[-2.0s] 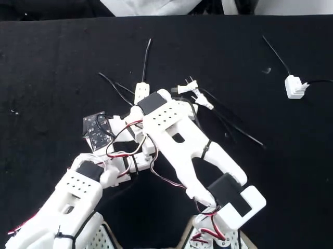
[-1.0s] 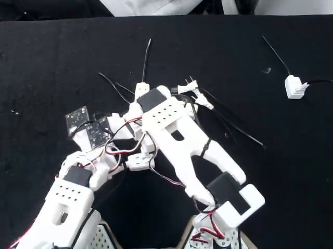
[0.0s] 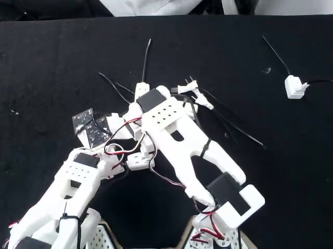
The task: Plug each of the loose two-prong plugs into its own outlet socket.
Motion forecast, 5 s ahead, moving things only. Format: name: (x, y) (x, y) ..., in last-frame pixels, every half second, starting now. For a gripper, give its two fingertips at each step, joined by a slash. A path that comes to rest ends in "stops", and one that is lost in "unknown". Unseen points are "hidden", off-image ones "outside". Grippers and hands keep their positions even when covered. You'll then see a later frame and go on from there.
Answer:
white two-prong plug with black cord: (148, 155) (154, 152) (158, 151) (153, 153) (152, 154) (152, 153) (150, 154) stops
right gripper: (147, 158)/(149, 150) (152, 155)/(155, 147) (156, 154)/(159, 146) (150, 156)/(153, 149) (149, 157)/(152, 149) (149, 157)/(152, 149) (148, 157)/(151, 149) stops

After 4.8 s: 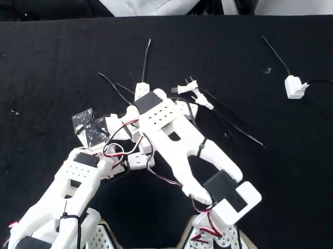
white two-prong plug with black cord: (148, 156) (149, 156) (150, 157) (151, 159) (153, 160) (155, 160) (155, 160) (154, 161) (153, 162) (155, 166) (156, 167)
right gripper: (146, 159)/(149, 151) (147, 160)/(149, 152) (147, 161)/(150, 153) (149, 162)/(151, 154) (150, 164)/(152, 156) (152, 163)/(154, 156) (152, 164)/(154, 156) (151, 164)/(153, 157) (150, 166)/(152, 158) (152, 169)/(153, 162) (153, 170)/(155, 163)

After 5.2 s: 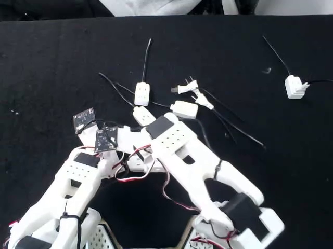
white outlet socket with black cord: (142, 163) (142, 164) (142, 164) (143, 164) (143, 165) (143, 166) (142, 167) (142, 168) (148, 162) (164, 144) hidden
white two-prong plug with black cord: (157, 167) (157, 166) (157, 166) (157, 166) (155, 168) (153, 171) (152, 172) (151, 172) (151, 171) hidden hidden
left gripper: (116, 161)/(118, 169) (116, 161)/(118, 169) (116, 161)/(118, 169) (115, 161)/(118, 168) (114, 159)/(117, 167) (113, 158)/(116, 166) (89, 144)/(92, 151) (62, 132)/(65, 136) (49, 131)/(53, 135) (49, 131)/(53, 135) (52, 129)/(56, 133)
right gripper: (153, 170)/(155, 162) (154, 170)/(155, 162) (154, 169)/(155, 162) (154, 170)/(155, 162) (152, 172)/(153, 164) (150, 174)/(152, 166) (149, 175)/(150, 167) (148, 176)/(150, 168) (153, 170)/(155, 162) (189, 142)/(194, 136) (255, 113)/(263, 110)

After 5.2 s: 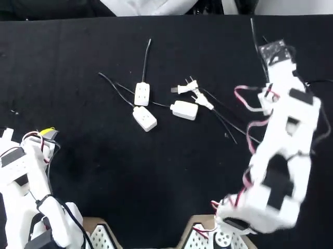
white outlet socket with black cord: (145, 118) (145, 118) (145, 118) (145, 118) (145, 118) (145, 118) (145, 118) (144, 119) (145, 135) hidden hidden
left gripper: (54, 128)/(58, 132) (54, 128)/(58, 132) (54, 128)/(58, 131) (54, 128)/(58, 131) (56, 127)/(60, 130) (63, 126)/(67, 129) (64, 126)/(67, 130) (65, 128)/(69, 132) (66, 128)/(69, 132) (66, 128)/(70, 131) (71, 128)/(74, 132)
right gripper: (272, 107)/(280, 105) (274, 96)/(283, 96) (272, 96)/(283, 97) (270, 95)/(284, 97) (241, 98)/(256, 98) (171, 107)/(184, 101) (148, 121)/(163, 111) (139, 128)/(151, 117) (140, 143)/(151, 131) (144, 181)/(153, 168) (147, 183)/(156, 170)

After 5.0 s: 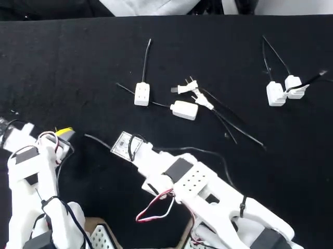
white outlet socket with black cord: hidden hidden hidden hidden hidden hidden (149, 164) (149, 164) (149, 164) (148, 171) (147, 176)
left gripper: (71, 128)/(74, 132) (76, 131)/(79, 135) (80, 133)/(83, 137) (80, 133)/(83, 137) (80, 133)/(83, 137) (84, 134)/(86, 139) (107, 142)/(108, 147) (148, 155)/(145, 159) (156, 157)/(153, 162) (148, 168)/(145, 173) (138, 178)/(134, 182)
right gripper: (147, 183)/(156, 170) (147, 184)/(156, 171) (148, 186)/(156, 173) (150, 181)/(158, 168) (150, 177)/(157, 163) (155, 168)/(163, 154) (184, 138)/(193, 132) (222, 127)/(233, 127) stops

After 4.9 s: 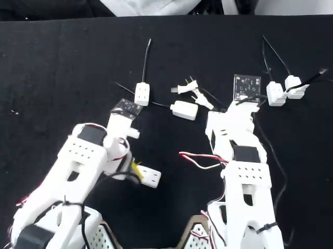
white outlet socket with black cord: (147, 176) (147, 176) (159, 166) (159, 166) (158, 166) (157, 167) (156, 167) (146, 167) (146, 167) (147, 163) (151, 147)
left gripper: (142, 177)/(138, 182) (123, 179)/(118, 182) (147, 163)/(143, 167) (142, 168)/(134, 171) (148, 145)/(127, 151) (141, 149)/(123, 156) (133, 148)/(124, 151) (120, 147)/(112, 150) (129, 180)/(124, 183) (148, 175)/(143, 178) (159, 156)/(155, 160)
right gripper: (222, 127)/(233, 127) (222, 127)/(233, 127) (222, 127)/(233, 127) (222, 127)/(233, 127) (222, 127)/(233, 127) (222, 127)/(233, 127) (222, 127)/(233, 127) (222, 127)/(233, 127) (224, 126)/(235, 127) (235, 125)/(246, 127) (240, 124)/(251, 127)

